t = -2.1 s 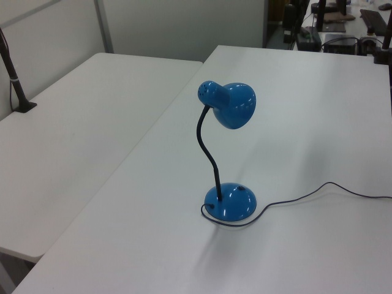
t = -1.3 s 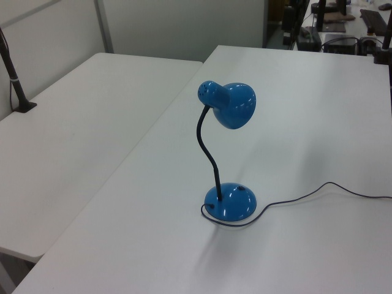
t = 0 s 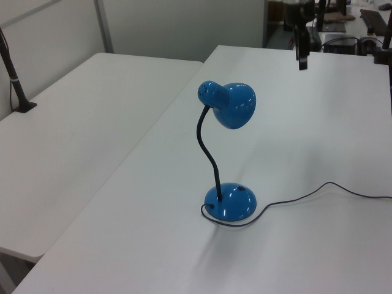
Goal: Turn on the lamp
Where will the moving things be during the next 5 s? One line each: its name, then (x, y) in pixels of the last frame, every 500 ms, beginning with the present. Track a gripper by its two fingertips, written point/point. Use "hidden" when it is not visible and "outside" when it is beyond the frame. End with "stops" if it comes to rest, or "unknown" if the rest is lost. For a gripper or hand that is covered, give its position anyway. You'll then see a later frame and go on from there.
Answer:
gripper: (301, 61)/(303, 70) (292, 101)/(291, 104) (272, 133)/(272, 133) (259, 156)/(259, 156) (252, 171)/(252, 171) (244, 177)/(244, 177) (242, 181)/(242, 181) (242, 186)/(241, 187) (238, 189)/(238, 189) stops

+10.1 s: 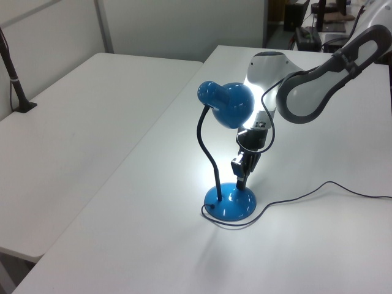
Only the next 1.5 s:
gripper: (240, 188)/(240, 188) (240, 188)/(240, 188) (266, 167)/(264, 169) (280, 100)/(270, 110)

